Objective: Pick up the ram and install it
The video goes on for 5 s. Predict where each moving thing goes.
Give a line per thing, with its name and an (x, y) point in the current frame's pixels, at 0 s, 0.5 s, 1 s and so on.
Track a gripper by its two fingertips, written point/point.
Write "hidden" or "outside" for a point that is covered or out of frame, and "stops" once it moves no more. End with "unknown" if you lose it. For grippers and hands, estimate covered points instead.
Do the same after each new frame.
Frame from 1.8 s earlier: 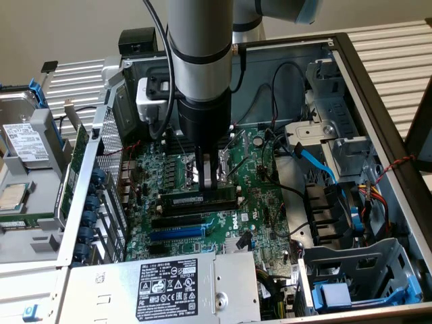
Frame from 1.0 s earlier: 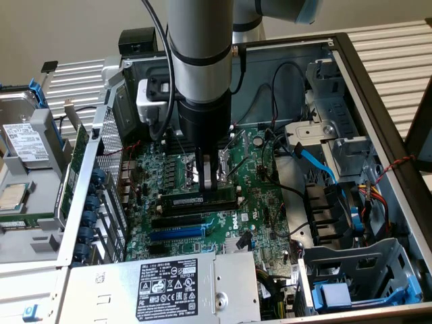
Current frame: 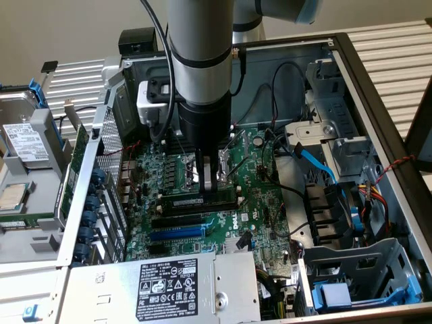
black robot gripper: (209, 198)/(208, 195) (209, 200)/(208, 196) (209, 201)/(208, 195) (209, 202)/(208, 194) (208, 199)/(207, 191) (207, 197)/(206, 188) (206, 195)/(205, 186) (205, 193)/(204, 185) (204, 192)/(203, 185) (202, 190)/(202, 185) (198, 191)/(198, 187)

